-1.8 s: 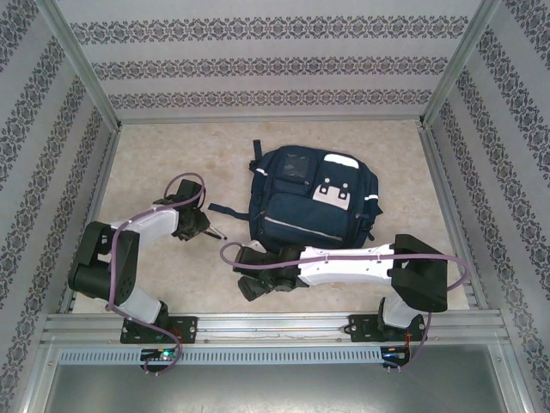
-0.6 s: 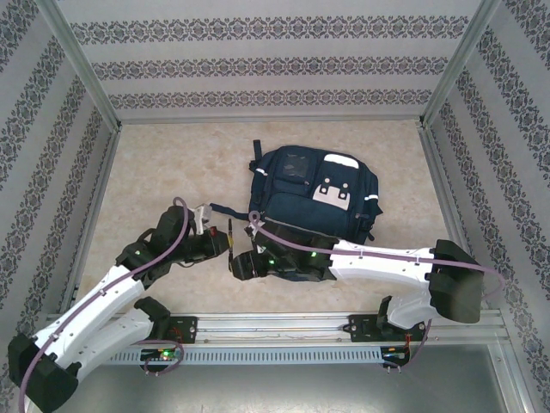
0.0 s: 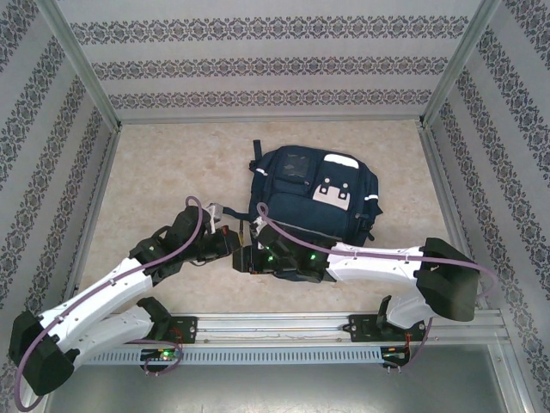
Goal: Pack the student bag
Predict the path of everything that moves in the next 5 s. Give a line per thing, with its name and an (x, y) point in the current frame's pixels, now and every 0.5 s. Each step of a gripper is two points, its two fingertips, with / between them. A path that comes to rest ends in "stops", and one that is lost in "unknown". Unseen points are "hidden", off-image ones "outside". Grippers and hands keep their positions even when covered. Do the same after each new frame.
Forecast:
navy blue backpack: (311, 211) (311, 211) (311, 211) (311, 214) (312, 218) (311, 217) (302, 214) stops
thin dark pen: (242, 244) (284, 234) (358, 234) (341, 239) (323, 245) (322, 237) hidden hidden hidden hidden hidden
robot's left gripper: (241, 242)/(241, 242) (237, 225)/(262, 232) (280, 218)/(285, 250) (291, 230)/(291, 231) (300, 208)/(300, 209) (306, 207)/(307, 208) (310, 205)/(310, 206) (308, 204)/(309, 205) (290, 200)/(300, 205) (220, 203)/(247, 201) (191, 215)/(213, 205)
robot's right gripper: (233, 261)/(241, 262) (275, 247)/(276, 248) (347, 247)/(348, 248) (347, 257)/(348, 258) (317, 265)/(317, 265) (310, 246)/(311, 247) (310, 203)/(314, 215) (322, 207)/(327, 221) (336, 226)/(348, 239) (330, 221)/(346, 228) (331, 217)/(346, 223)

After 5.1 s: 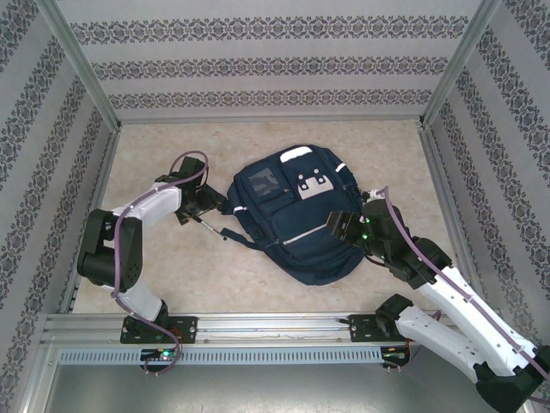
white marker with black cap: (209, 227) (206, 229) (200, 250) (208, 249) (218, 252) (301, 216) (332, 227) (362, 238) (340, 242) (327, 229) (322, 226)
robot's left gripper: (191, 217)/(211, 207) (192, 226)/(199, 222) (193, 240)/(196, 237) (201, 240)/(204, 238) (196, 245)/(211, 234) (245, 236)/(262, 244) (293, 235)/(302, 256) (303, 245)/(303, 245) (301, 225)/(302, 225) (313, 224)/(313, 224) (314, 220)/(314, 220)
robot's right gripper: (331, 218)/(346, 224) (323, 218)/(338, 223) (279, 237)/(295, 238) (207, 265)/(221, 263) (215, 261)/(215, 261) (298, 219)/(299, 219) (358, 230)/(359, 230) (355, 242)/(355, 243) (331, 246)/(331, 246) (318, 235)/(319, 237) (316, 218)/(323, 231)

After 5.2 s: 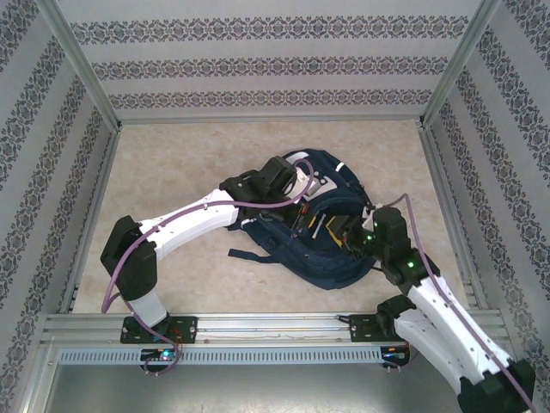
navy blue backpack: (307, 219) (307, 219) (307, 219) (307, 219) (307, 219) (307, 219) (303, 221) (281, 228) (260, 235) (243, 241) (242, 239)
robot's left gripper: (313, 221)/(313, 221) (314, 225)/(315, 225) (314, 223)/(314, 223) (303, 223)/(309, 227) (279, 227)/(284, 244) (285, 226)/(278, 243) (292, 232)/(286, 244) (290, 240)/(289, 240) (277, 244)/(277, 245) (259, 259)/(259, 259) (256, 251)/(256, 251)
robot's right gripper: (326, 225)/(330, 231) (323, 244)/(323, 244) (309, 230)/(309, 230) (323, 236)/(330, 241) (340, 245)/(350, 248) (339, 252)/(350, 256) (338, 256)/(349, 260) (332, 255)/(345, 259) (317, 235)/(323, 237) (279, 214)/(289, 216) (288, 234)/(298, 232)

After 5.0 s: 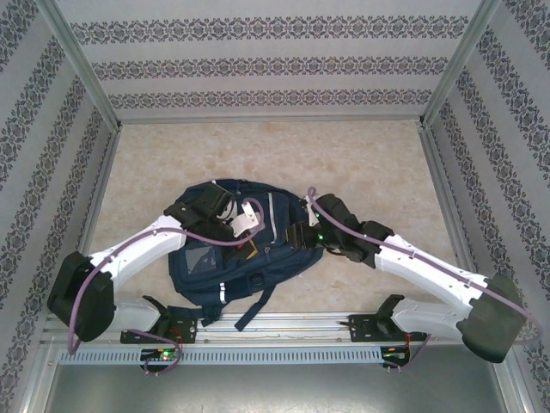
robot's left gripper: (256, 251)/(256, 251) (255, 251)/(255, 251) (260, 242)/(260, 242) (262, 239)/(262, 239) (262, 237)/(262, 237) (260, 239)/(260, 239) (258, 238)/(258, 238) stops
robot's right gripper: (288, 234)/(299, 232) (274, 237)/(288, 234) (275, 255)/(287, 251) (265, 247)/(278, 244) (267, 239)/(273, 238) (266, 240)/(275, 239) (272, 237)/(274, 237) (294, 237)/(294, 237) (298, 247)/(307, 247) (298, 234)/(308, 230) (287, 239)/(295, 235)

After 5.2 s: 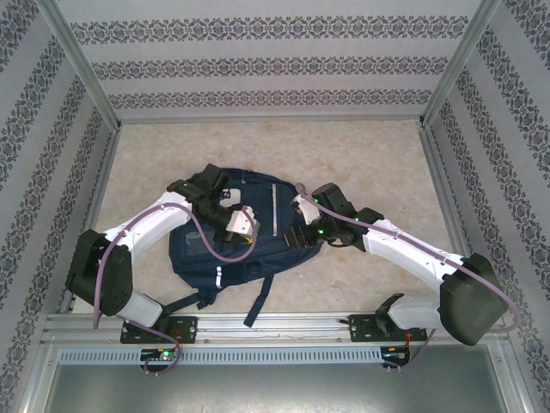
navy blue backpack: (242, 229) (243, 226) (261, 202) (288, 198) (285, 202) (284, 204) (282, 206) (278, 207) (268, 210) (264, 207) (260, 205)
robot's left gripper: (256, 239)/(255, 240) (257, 234)/(257, 234) (264, 205)/(264, 209) (239, 183)/(252, 186) (255, 228)/(269, 222) (262, 228)/(264, 227) (260, 231)/(261, 231) (255, 229)/(256, 229) (240, 228)/(241, 228) (219, 201)/(227, 200) (199, 231)/(216, 224)
robot's right gripper: (287, 238)/(293, 235) (296, 229)/(296, 229) (300, 231)/(300, 231) (282, 240)/(282, 240) (278, 244)/(278, 244) (275, 248)/(275, 248) (269, 257)/(274, 254) (278, 251)/(278, 251) (309, 241)/(309, 241) (295, 250)/(295, 250) (265, 252)/(265, 252)

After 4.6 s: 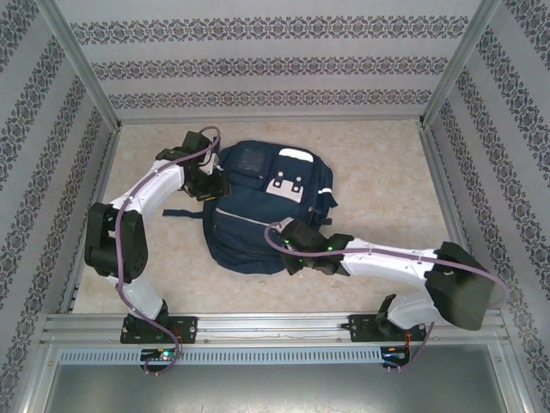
navy blue backpack: (264, 206) (259, 205) (253, 207) (256, 206) (255, 205) (252, 205) stops
robot's left gripper: (215, 197)/(227, 195) (201, 233)/(217, 226) (217, 229)/(225, 225) (221, 223)/(221, 223) (222, 225)/(223, 225) (217, 228)/(226, 228) (173, 199)/(206, 207) (154, 217)/(186, 219) (167, 202)/(196, 206) (169, 187)/(197, 191) (170, 188)/(197, 192)
robot's right gripper: (287, 254)/(287, 254) (261, 252)/(261, 252) (248, 258)/(248, 258) (265, 254)/(265, 254) (279, 240)/(279, 240) (283, 233)/(290, 230) (326, 203)/(359, 195) (370, 222)/(404, 226) (367, 217)/(398, 219) (359, 191)/(388, 193) (358, 187)/(387, 188)

